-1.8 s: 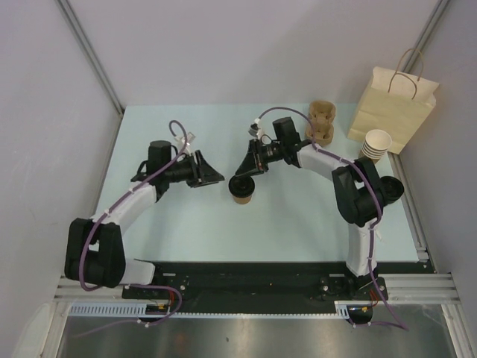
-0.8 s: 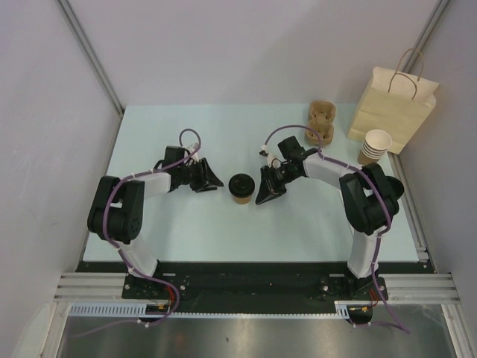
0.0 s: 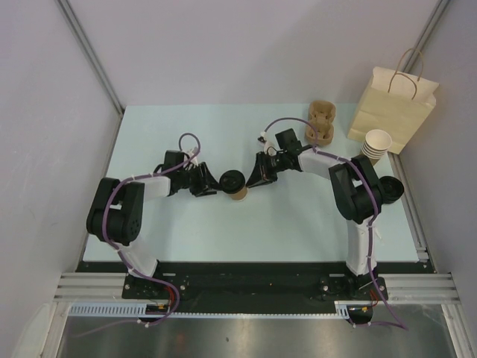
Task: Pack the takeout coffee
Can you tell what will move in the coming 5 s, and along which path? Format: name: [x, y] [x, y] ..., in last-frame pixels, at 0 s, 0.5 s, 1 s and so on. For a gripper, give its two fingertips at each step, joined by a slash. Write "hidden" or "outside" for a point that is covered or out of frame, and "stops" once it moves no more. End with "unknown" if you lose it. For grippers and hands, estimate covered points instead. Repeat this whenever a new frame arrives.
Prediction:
brown coffee cup with black lid: [234, 185] [235, 181] [239, 180] [238, 182] [240, 181] [241, 179] stops
robot's left gripper: [216, 191]/[222, 188] [216, 189]/[222, 186] [215, 185]/[221, 182] [217, 181]/[222, 177] [225, 181]/[229, 179] [226, 175]/[230, 173] [225, 177]/[230, 175] [226, 180]/[230, 178] [227, 180]/[231, 177] [230, 180]/[232, 179] [231, 178]/[232, 178]
robot's right gripper: [247, 186]/[248, 186] [254, 181]/[255, 181] [257, 179]/[259, 180] [258, 173]/[260, 174] [251, 168]/[253, 169] [249, 170]/[252, 171] [251, 166]/[254, 168] [237, 170]/[239, 171] [238, 173]/[239, 174] stops

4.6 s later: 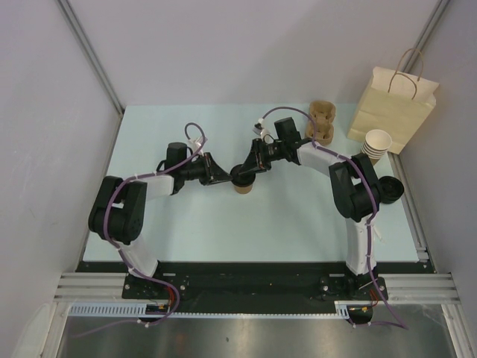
robot's left gripper: [231, 180]/[232, 179] [231, 178]/[233, 177] [223, 174]/[227, 172] [240, 166]/[242, 165] [250, 171]/[253, 170] [251, 170]/[253, 169] [250, 171]/[253, 170] [250, 170]/[252, 170] [249, 170]/[252, 169] [243, 158]/[250, 157] [219, 171]/[231, 172]
robot's right gripper: [240, 172]/[241, 173] [240, 172]/[242, 173] [238, 171]/[240, 172] [243, 154]/[245, 155] [254, 161]/[256, 162] [255, 168]/[256, 169] [255, 170]/[257, 172] stops

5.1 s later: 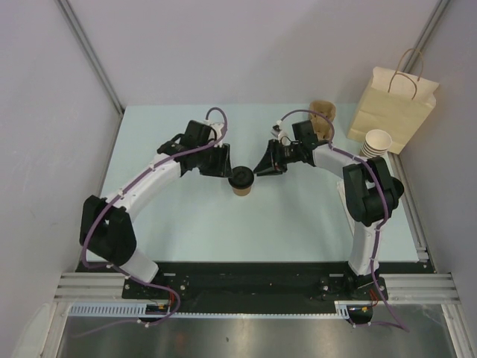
brown coffee cup with black lid: [241, 181] [241, 181] [242, 182] [228, 179] [198, 176] [167, 173] [146, 172] stops
robot's left gripper: [222, 174]/[233, 175] [229, 175]/[238, 175] [232, 178]/[236, 178] [222, 174]/[222, 174] [137, 158]/[137, 158] [133, 165]/[133, 165] [134, 169]/[140, 168] [120, 154]/[139, 150] [160, 121]/[183, 128] [174, 130]/[196, 136] [173, 132]/[195, 138]
robot's right gripper: [254, 172]/[257, 174] [258, 171]/[261, 174] [260, 170]/[264, 172] [263, 166]/[270, 170] [262, 163]/[274, 164] [263, 168]/[277, 166] [268, 165]/[282, 163] [280, 146]/[295, 143] [320, 130]/[339, 127] [311, 121]/[321, 120] [308, 111]/[315, 110]

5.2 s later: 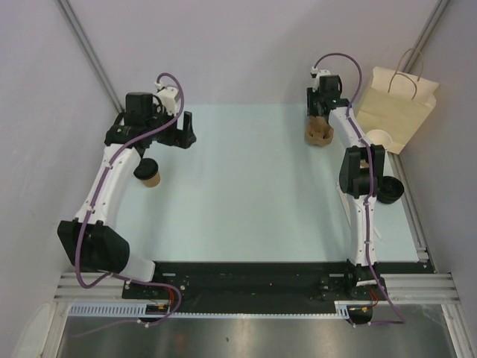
brown pulp cup carrier: [320, 123] [320, 123] [320, 123] [321, 120] [323, 115] [320, 114] [306, 116] [297, 124] [287, 132] [277, 141] [276, 140]
brown pulp cup carrier: [320, 122] [320, 122] [320, 122] [322, 119] [324, 114] [321, 113] [308, 114] [299, 122] [289, 131] [280, 139] [278, 139]
robot's left gripper: [173, 133]/[195, 138] [174, 134]/[196, 140] [174, 135]/[196, 140] [175, 135]/[196, 140] [175, 135]/[197, 140] [178, 133]/[200, 138] [210, 131]/[226, 133] [258, 140]/[266, 142] [267, 146]/[273, 145] [270, 146]/[273, 146] [272, 147]/[274, 147]
robot's right gripper: [308, 110]/[314, 110] [310, 115]/[315, 114] [314, 116]/[314, 116] [314, 116]/[314, 116] [318, 102]/[318, 102] [318, 103]/[318, 103] [300, 104]/[300, 104] [278, 132]/[278, 132] [274, 130]/[274, 130] stops

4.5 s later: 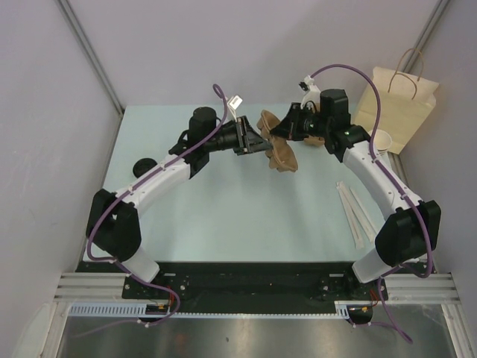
brown pulp cup carrier: [277, 142] [276, 140] [274, 138] [274, 138] [265, 155] [239, 194] [227, 210] stops
brown pulp cup carrier: [279, 140] [278, 138] [277, 137] [276, 136] [276, 139] [280, 144] [300, 134] [324, 116] [319, 123] stops
robot's left gripper: [270, 147]/[273, 147] [272, 148]/[274, 147] [269, 150]/[272, 149] [265, 150]/[265, 150] [256, 150]/[256, 150] [255, 151]/[259, 149] [239, 160]/[254, 157] [222, 154]/[239, 157] [216, 154]/[234, 156] [204, 153]/[222, 154] [175, 162]/[193, 162]
robot's right gripper: [271, 132]/[271, 132] [272, 129]/[272, 129] [270, 129]/[270, 129] [269, 131]/[269, 131] [270, 133]/[270, 133] [271, 137]/[271, 137] [300, 128]/[300, 128] [318, 105]/[318, 105] [313, 114]/[315, 114] [288, 115]/[304, 115] [242, 207]/[251, 199]

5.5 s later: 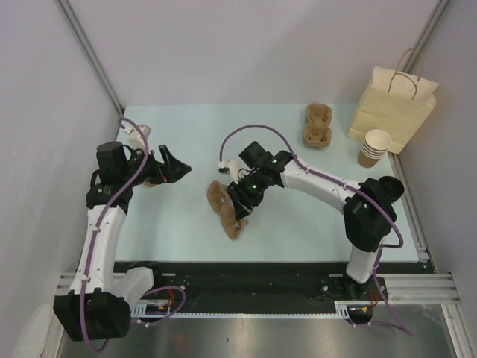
brown pulp cup carrier: [227, 210] [217, 205] [194, 155] [189, 156] stops
tan paper bag with handles: [393, 108] [393, 108] [393, 108] [393, 108] [393, 108] [393, 108] [393, 108] [393, 108] [393, 108] [396, 99] [399, 89]
robot's left gripper: [171, 168]/[190, 167] [167, 171]/[186, 170] [159, 164]/[179, 161] [151, 165]/[172, 162] [149, 168]/[171, 165] [158, 153]/[176, 152] [169, 146]/[185, 145] [172, 145]/[187, 143] [177, 146]/[191, 143] [181, 141]/[195, 138] [182, 141]/[197, 138]
robot's right gripper: [237, 219]/[242, 211] [241, 213]/[241, 213] [213, 165]/[213, 165] [199, 161]/[199, 161] [195, 165]/[205, 168] [254, 91]/[273, 87] [390, 73]/[422, 67] [407, 101]/[436, 87] [402, 109]/[421, 96] [410, 102]/[410, 102] [423, 64]/[423, 64]

